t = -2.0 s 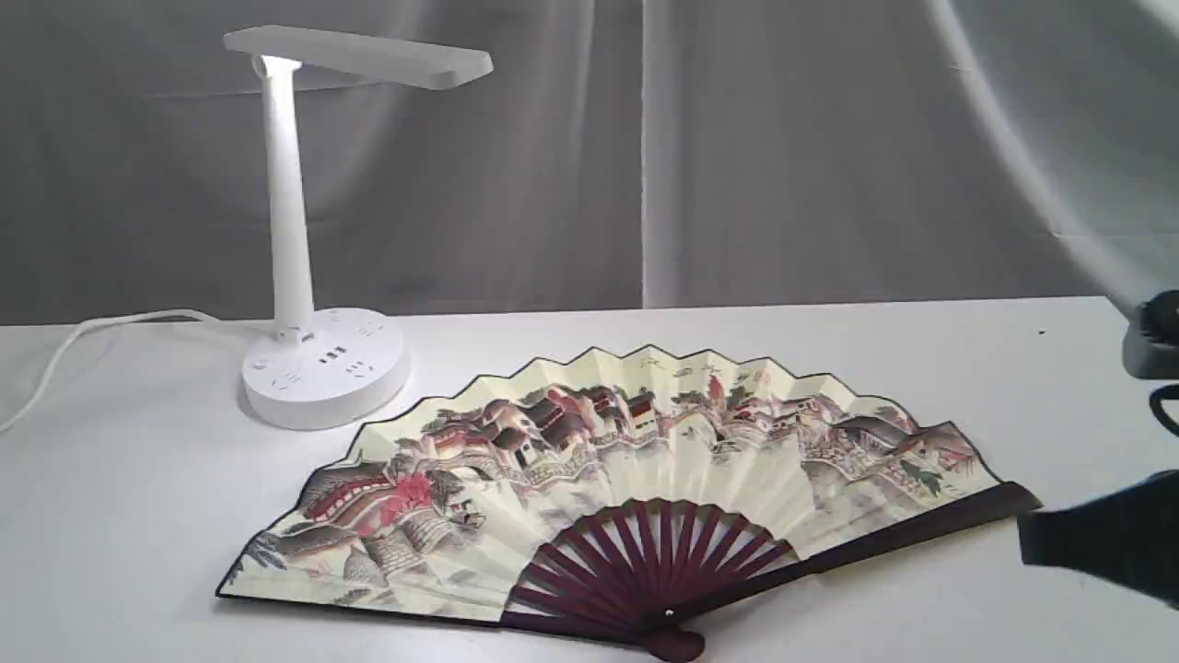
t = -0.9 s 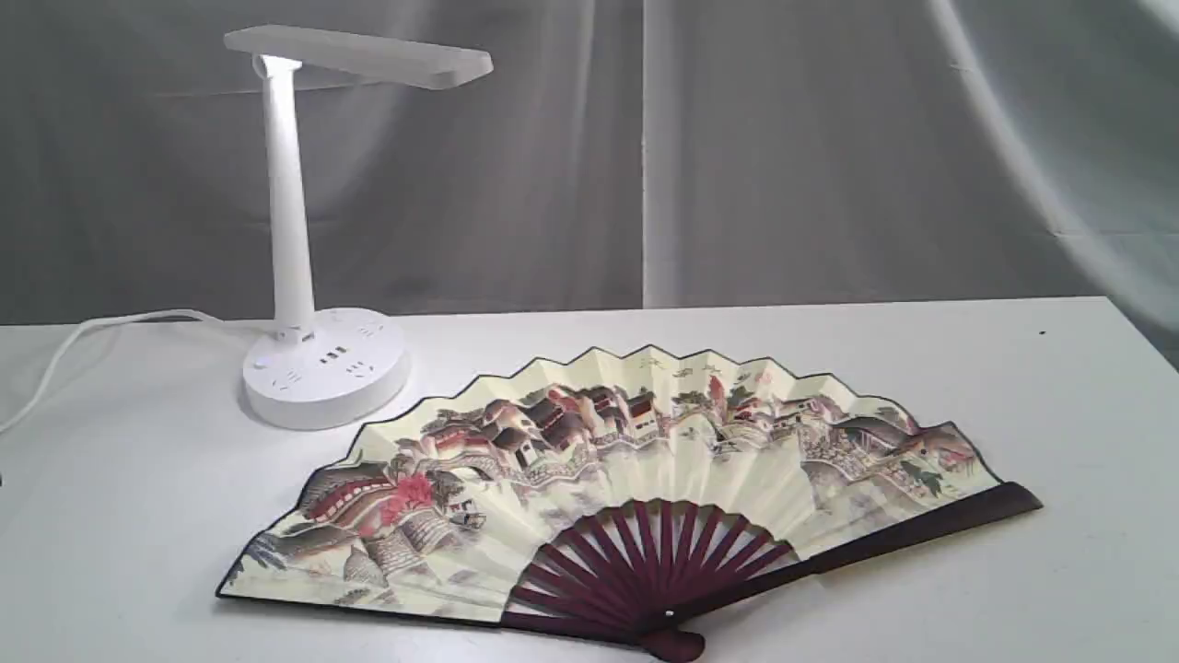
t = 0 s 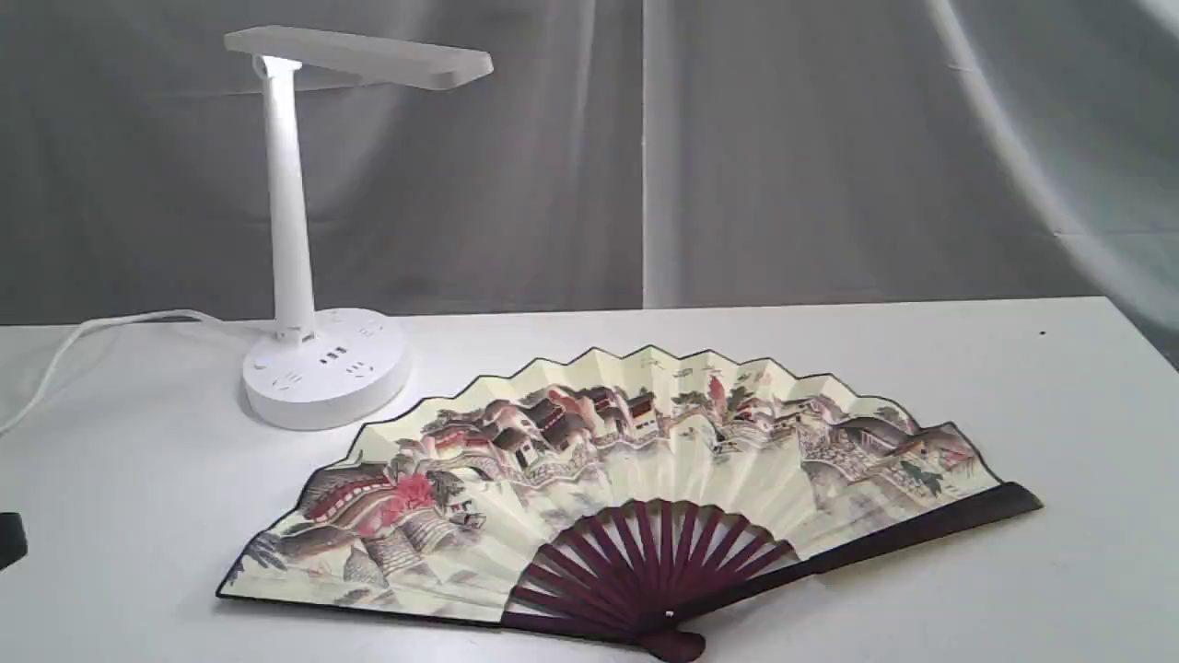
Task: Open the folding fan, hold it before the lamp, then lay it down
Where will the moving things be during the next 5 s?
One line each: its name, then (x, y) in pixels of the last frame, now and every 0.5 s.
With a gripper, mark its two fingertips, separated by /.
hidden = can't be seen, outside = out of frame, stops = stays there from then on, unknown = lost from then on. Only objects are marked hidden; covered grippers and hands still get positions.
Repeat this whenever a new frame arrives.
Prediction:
robot's left gripper: (20, 532)/(20, 532) outside outside outside outside outside outside outside outside outside outside

